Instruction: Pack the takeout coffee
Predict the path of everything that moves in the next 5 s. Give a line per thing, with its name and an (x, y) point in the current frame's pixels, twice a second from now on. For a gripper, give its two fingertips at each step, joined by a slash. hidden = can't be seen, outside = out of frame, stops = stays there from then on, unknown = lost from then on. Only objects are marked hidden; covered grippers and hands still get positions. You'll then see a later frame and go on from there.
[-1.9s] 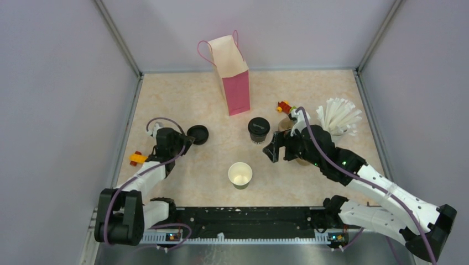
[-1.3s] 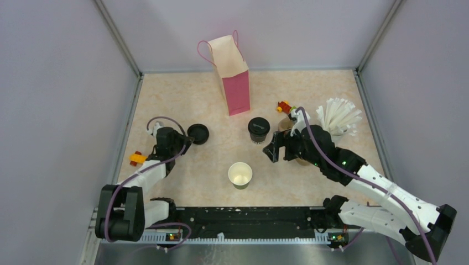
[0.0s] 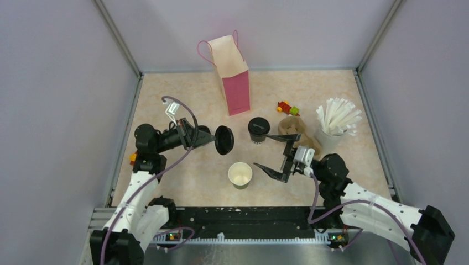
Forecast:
black cup lid: (224, 140) (228, 152) (229, 158) (231, 157) (230, 151) (230, 147) (231, 147) (230, 146) (238, 146) (245, 153) (243, 168)
robot's left gripper: (215, 136)/(215, 136) (222, 147)/(222, 147) (226, 152)/(226, 152) (227, 149)/(227, 149) (225, 140)/(225, 140) (225, 140)/(225, 140) (226, 140)/(226, 140) (226, 141)/(226, 141) (227, 140)/(226, 142) (205, 139)/(219, 137) (197, 160)/(211, 154)
robot's right gripper: (254, 162)/(264, 136) (236, 171)/(244, 143) (228, 165)/(237, 139) (232, 163)/(243, 137) (232, 164)/(244, 138) (229, 162)/(242, 136) (228, 160)/(242, 135) (227, 159)/(239, 137) (231, 159)/(242, 138) (244, 146)/(257, 132) (239, 169)/(254, 160)

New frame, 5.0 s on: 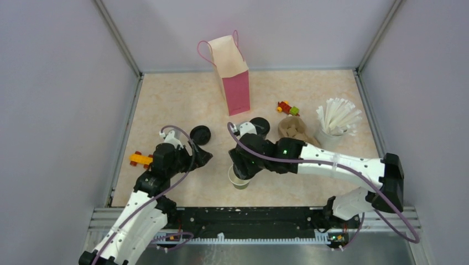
robot's left gripper: (197, 160)/(211, 154) (198, 162)/(212, 156) (199, 161)/(213, 156) (199, 161)/(213, 156) (199, 161)/(213, 156) (199, 161)/(213, 156) (206, 160)/(219, 158) (214, 162)/(223, 163) (221, 164)/(228, 166) (225, 166)/(232, 169) (227, 167)/(233, 169)
robot's right gripper: (238, 170)/(254, 161) (232, 176)/(247, 166) (230, 174)/(246, 163) (234, 177)/(249, 166) (232, 177)/(247, 165) (232, 176)/(248, 164) (231, 176)/(248, 163) (236, 171)/(254, 159) (249, 160)/(259, 156) stops

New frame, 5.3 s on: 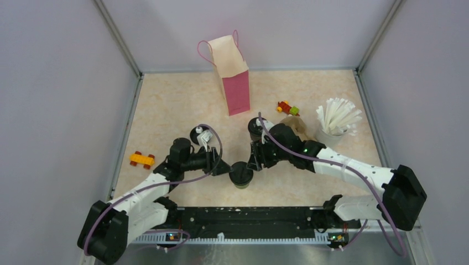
robot's left gripper: (228, 167)/(233, 169) (230, 166)/(234, 168) (231, 166)/(235, 168) (232, 165)/(236, 166) (233, 163)/(236, 164) (229, 164)/(233, 165) (231, 165)/(234, 166) (232, 165)/(235, 166) (233, 165)/(237, 165) (236, 163)/(239, 165) (237, 163)/(240, 164)
robot's right gripper: (248, 165)/(257, 161) (247, 166)/(255, 163) (247, 167)/(251, 165) (249, 166)/(252, 165) (249, 166)/(251, 164) (247, 163)/(256, 161) (251, 162)/(252, 161) (242, 168)/(243, 168) (242, 168)/(243, 167) (245, 165)/(246, 165) (248, 165)/(249, 165)

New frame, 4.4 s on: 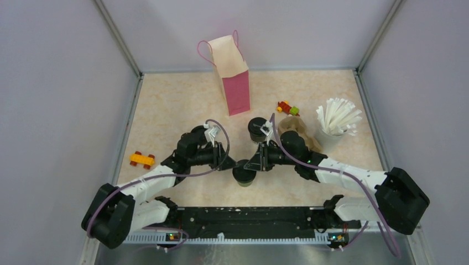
black cup lid: (245, 171) (245, 170) (246, 169) (248, 170) (250, 173) (251, 173) stops
green paper cup: (245, 173) (245, 173) (246, 172) (248, 173) (250, 175) (251, 176) stops
robot's left gripper: (235, 164)/(238, 165) (237, 163)/(240, 164) (238, 160)/(241, 161) (241, 162)/(244, 164) (243, 161)/(249, 164) (233, 162)/(241, 167) (234, 174)/(240, 177) (235, 173)/(240, 175) (240, 166)/(245, 168) (235, 151)/(246, 155) (235, 167)/(243, 171)
robot's right gripper: (245, 166)/(246, 166) (247, 165)/(248, 165) (251, 165)/(252, 165) (254, 164)/(256, 163) (258, 162)/(265, 160) (257, 159)/(259, 158) (255, 157)/(261, 155) (259, 163)/(262, 162) (263, 170)/(267, 170) (262, 175)/(266, 175) (266, 166)/(268, 166)

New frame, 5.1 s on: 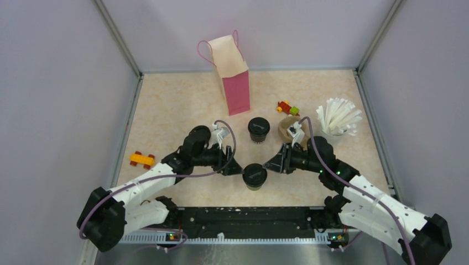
robot's left gripper: (236, 167)/(244, 171) (241, 172)/(248, 176) (243, 172)/(249, 175) (245, 172)/(250, 175) (246, 172)/(251, 175) (244, 168)/(251, 172) (239, 145)/(253, 155) (205, 137)/(224, 149) (192, 138)/(212, 150) stops
robot's right gripper: (264, 165)/(266, 164) (265, 164)/(270, 163) (265, 168)/(269, 167) (265, 169)/(267, 169) (267, 169)/(268, 169) (266, 168)/(270, 168) (267, 157)/(281, 153) (259, 174)/(275, 163) (252, 176)/(270, 164) (247, 174)/(264, 162) (246, 169)/(265, 157)

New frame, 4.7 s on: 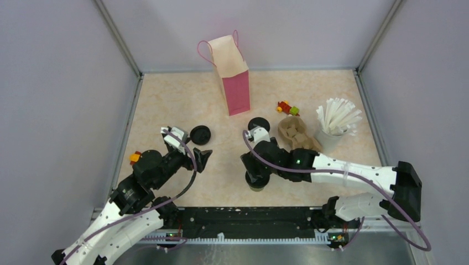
black cup lid: (257, 176) (257, 176) (259, 172) (265, 165) (271, 158) (273, 155) stops
green paper cup: (257, 179) (257, 178) (259, 175) (265, 169) (270, 162) (273, 159) stops
robot's left gripper: (192, 138)/(212, 150) (190, 137)/(211, 149) (190, 137)/(211, 148) (189, 137)/(210, 148) (191, 139)/(211, 149) (187, 136)/(209, 140) (203, 84)/(218, 81) (204, 65)/(214, 62) (214, 67)/(219, 65) (219, 61)/(219, 61) (217, 66)/(217, 66)
robot's right gripper: (249, 170)/(267, 159) (247, 172)/(265, 159) (248, 178)/(265, 165) (254, 171)/(271, 160) (263, 151)/(281, 144) (260, 147)/(279, 140) (264, 138)/(283, 131) (266, 143)/(286, 135) (268, 146)/(287, 137) (267, 147)/(287, 138) (271, 141)/(292, 133)

